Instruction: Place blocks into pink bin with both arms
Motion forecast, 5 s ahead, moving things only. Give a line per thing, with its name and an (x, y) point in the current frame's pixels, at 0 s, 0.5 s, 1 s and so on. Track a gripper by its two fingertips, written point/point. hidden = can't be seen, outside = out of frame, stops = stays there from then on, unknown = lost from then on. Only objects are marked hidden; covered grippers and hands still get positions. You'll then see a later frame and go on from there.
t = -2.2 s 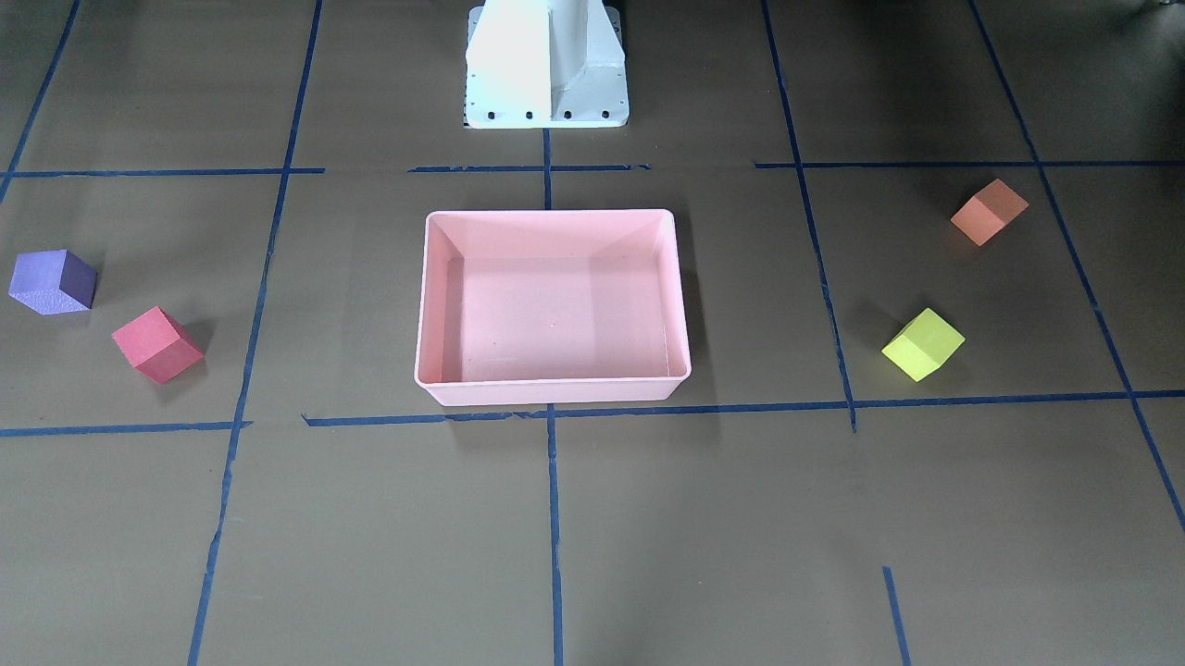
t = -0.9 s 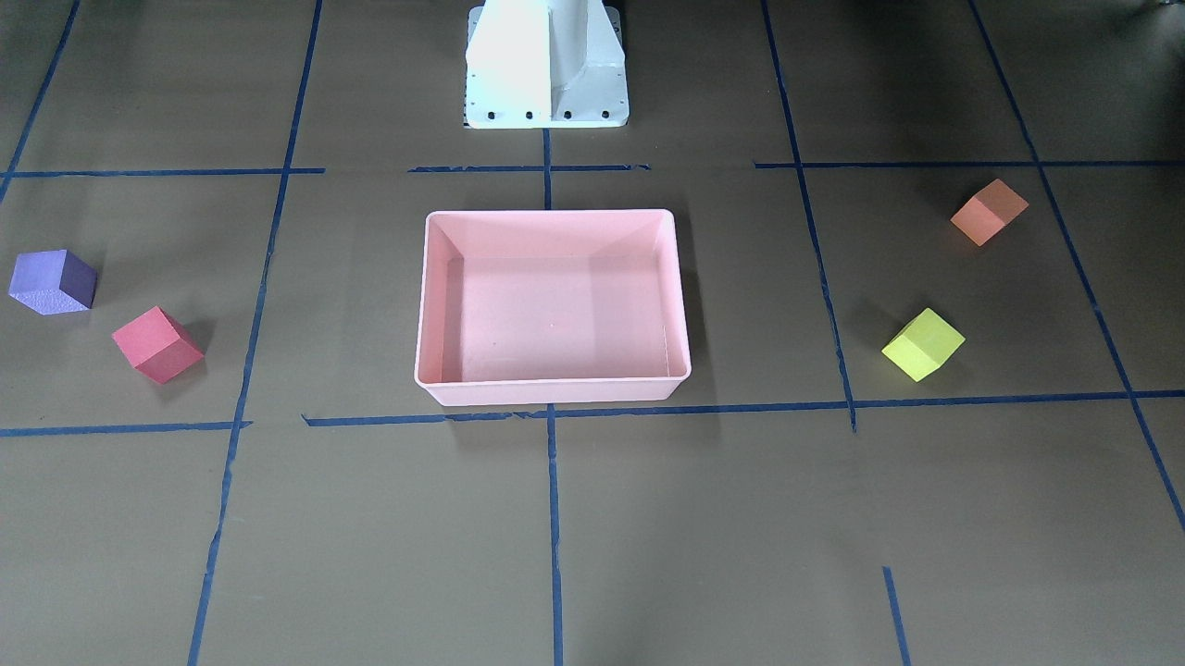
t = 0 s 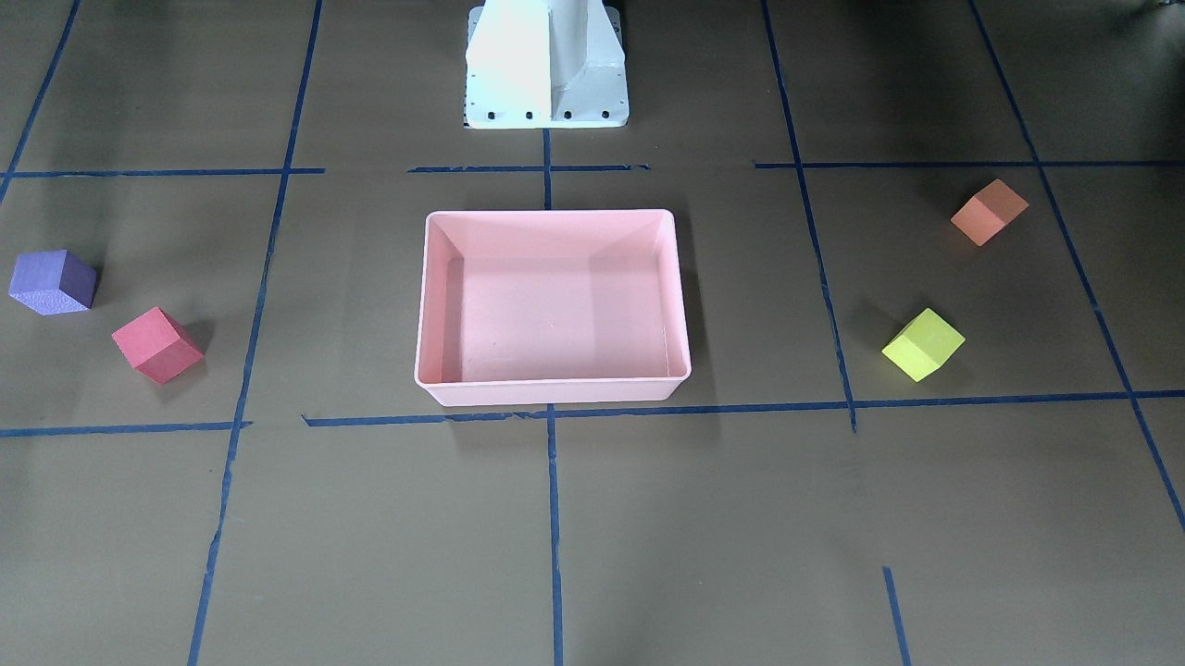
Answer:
purple block: (54, 281) (54, 281) (54, 281) (61, 283) (74, 286) (87, 288) (219, 276) (369, 261) (457, 277) (470, 324) (470, 324)
robot's left gripper: outside outside outside outside outside outside outside outside outside outside (1182, 299)/(1106, 277)
robot's right gripper: outside (40, 287)/outside (59, 280)/outside (68, 279)/outside (65, 285)/(20, 293) (108, 281)/(62, 291) (240, 273)/(193, 278) (429, 252)/(382, 251) (492, 246)/(426, 243) (476, 256)/(399, 254) (370, 291)/(286, 299)

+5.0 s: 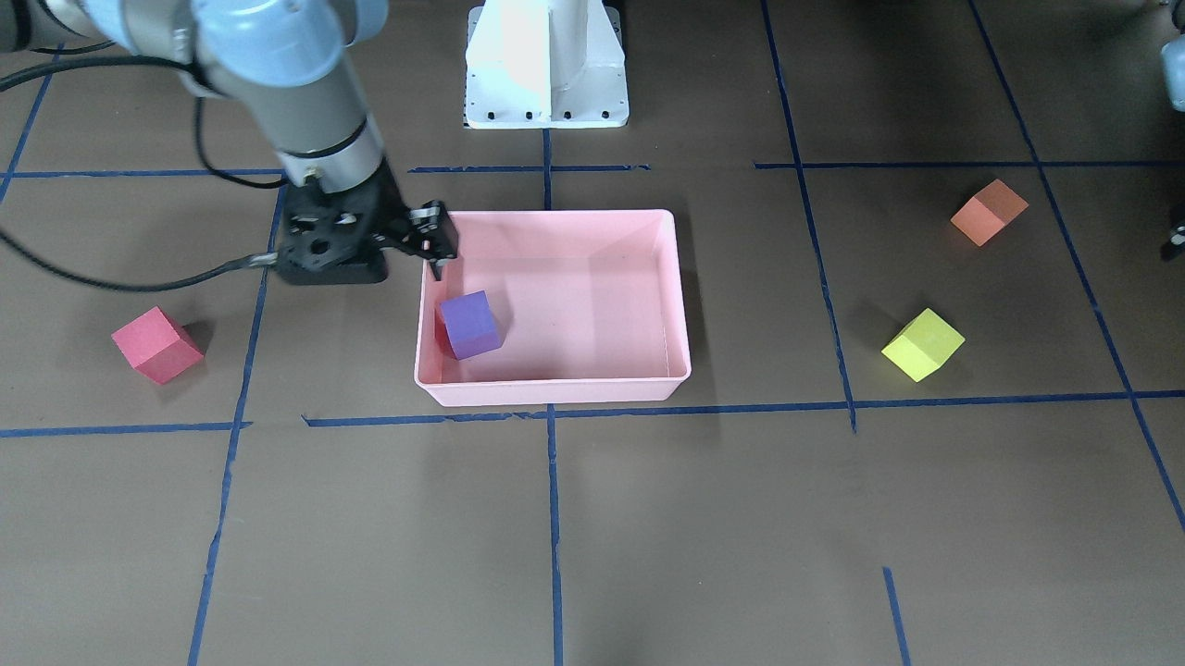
yellow block: (922, 344) (922, 344) (922, 344) (922, 344) (915, 344) (896, 346) (851, 342) (722, 310) (622, 291) (588, 292) (562, 294)
robot's left gripper: outside/(1115, 276) (1059, 316)/(994, 288) (981, 349)/(925, 312) (958, 359)/(903, 322) (934, 360)/(883, 325) (914, 360)/(877, 335) (862, 362)/(825, 344) (734, 324)/(694, 317) (637, 280)/(590, 283) (635, 267)/(566, 275) (637, 268)/(569, 276)
robot's right gripper: (381, 288)/(297, 295) (208, 314)/(115, 336) (59, 301)/outside (43, 298)/outside (42, 297)/outside (42, 296)/outside (43, 295)/outside (48, 294)/outside (54, 294)/outside (105, 291)/(18, 326) (159, 297)/(86, 336)

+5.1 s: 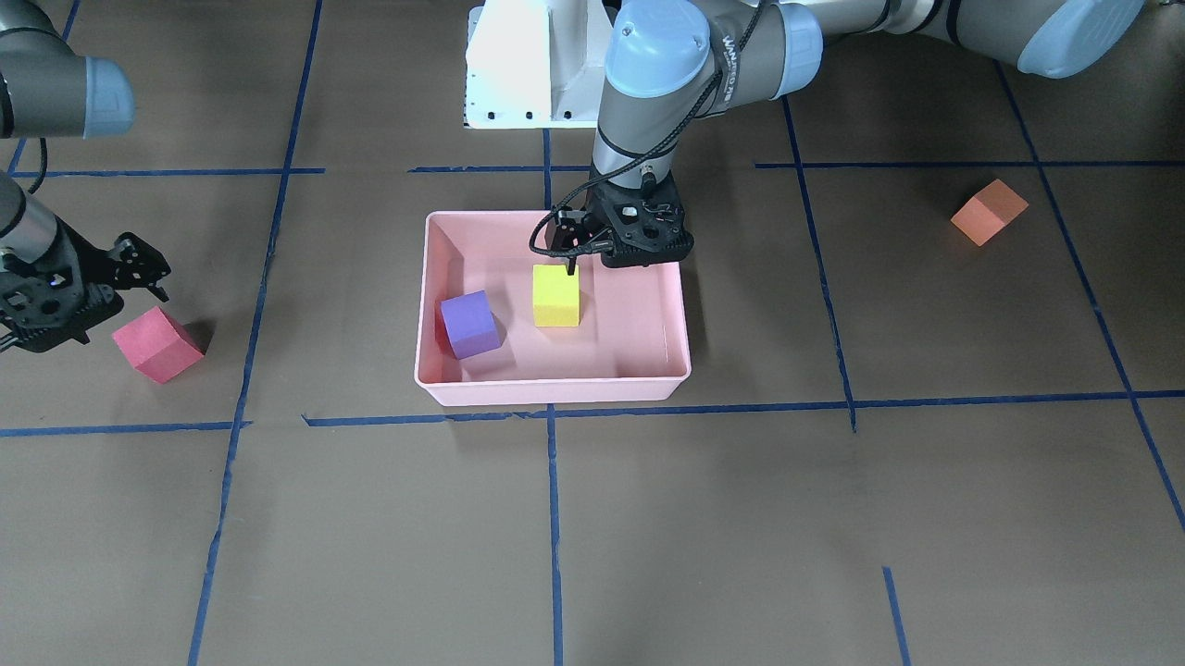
red block: (157, 344) (157, 344) (157, 344) (193, 336) (230, 328) (284, 315) (405, 282) (507, 255) stops
robot's left gripper: (638, 268)/(570, 276) (637, 268)/(569, 276) (636, 268)/(568, 275) (634, 265)/(566, 272) (646, 260)/(577, 263) (710, 249)/(642, 236) (779, 263)/(712, 237) (844, 274)/(778, 243) (949, 264)/(881, 234) (1004, 241)/(942, 209) (1032, 236)/(980, 197)
robot's right gripper: (164, 302)/(93, 341) (176, 313)/(110, 350) (187, 318)/(124, 354) (185, 326)/(142, 351) (215, 327)/(167, 348) (323, 293)/(271, 301) (473, 239)/(425, 238) (527, 212)/(463, 210) (484, 232)/(411, 233) (383, 260)/(304, 273) (302, 260)/(220, 280)

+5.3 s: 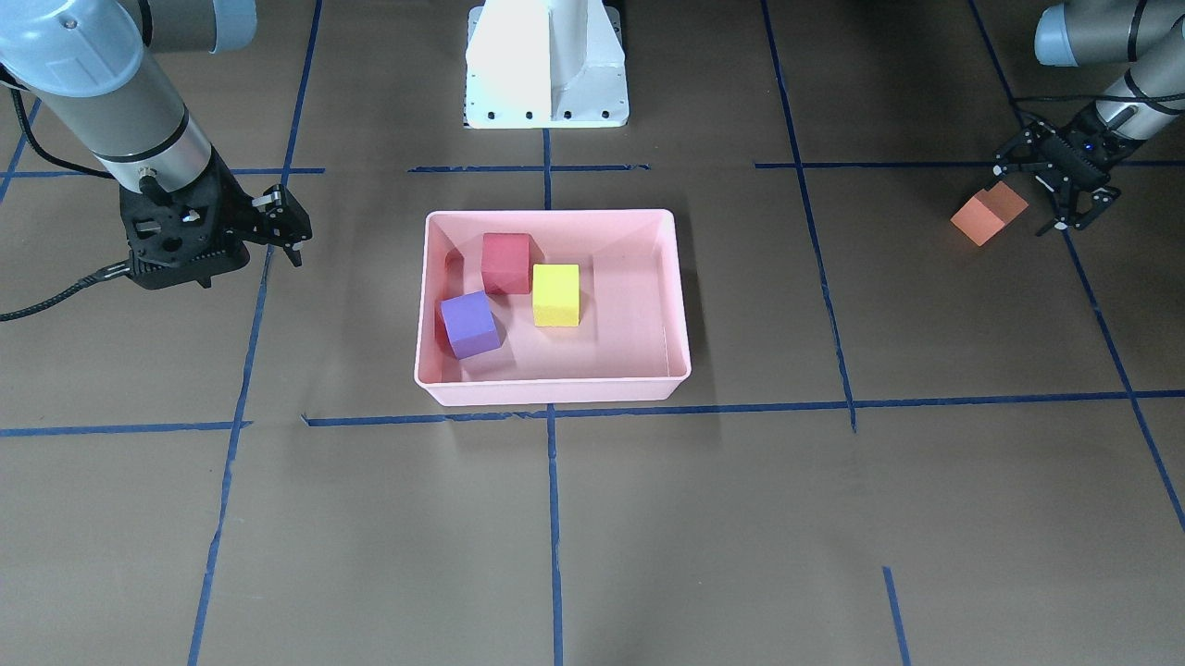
orange block: (989, 211) (989, 211) (986, 211) (983, 211) (979, 211) (947, 227) (890, 256) (833, 285) (773, 295) (711, 301) (650, 307)
robot's left gripper: (1030, 235)/(983, 195) (1023, 229)/(978, 188) (1022, 228)/(978, 189) (1009, 227)/(966, 189) (992, 228)/(952, 192) (968, 237)/(940, 211) (938, 263)/(911, 238) (857, 300)/(824, 282) (693, 282)/(655, 276) (659, 261)/(591, 258) (731, 262)/(665, 248)
robot's right gripper: (293, 259)/(211, 279) (290, 260)/(208, 280) (288, 260)/(206, 280) (286, 261)/(204, 281) (285, 262)/(203, 281) (285, 261)/(203, 280) (287, 261)/(204, 280) (279, 263)/(197, 284) (277, 264)/(194, 285) (276, 264)/(193, 286) (255, 268)/(171, 291)

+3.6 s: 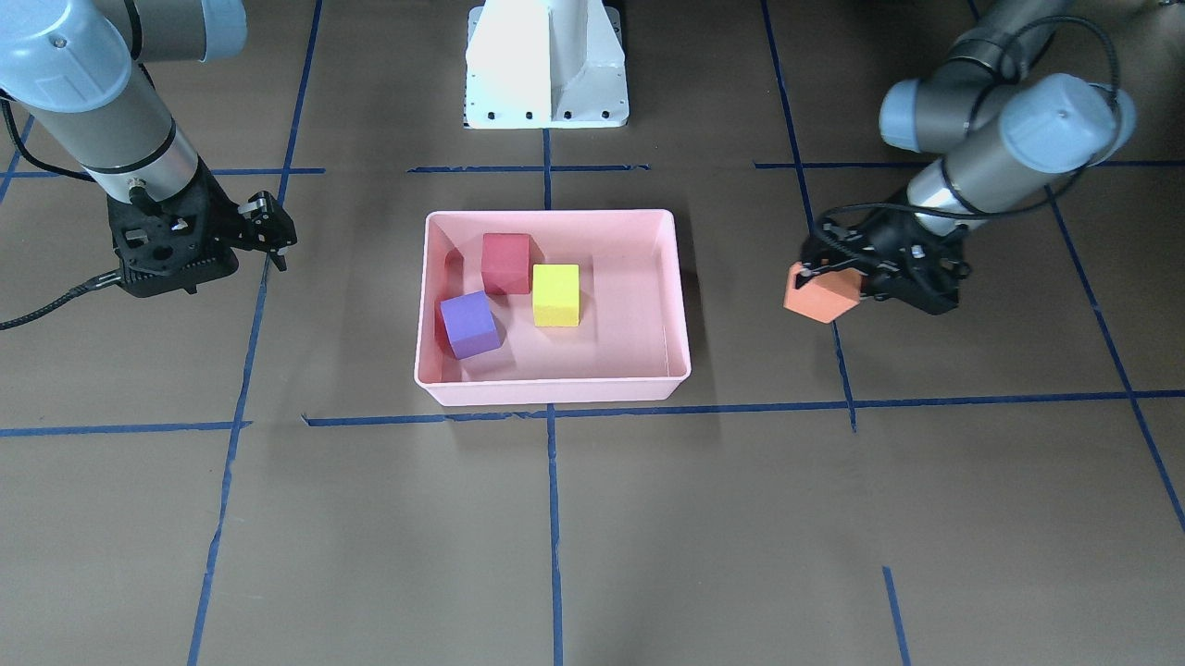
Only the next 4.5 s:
orange block: (822, 290) (761, 296) (700, 302) (638, 308) stops
robot's left gripper: (830, 304)/(796, 288) (668, 277)/(628, 272) (664, 260)/(595, 257) (754, 268)/(688, 251) (953, 298)/(885, 268) outside/(1128, 250) outside outside outside outside
robot's right gripper: (278, 263)/(196, 285) (276, 264)/(194, 285) (275, 265)/(193, 286) (243, 270)/(158, 293) (83, 263)/outside outside outside stops

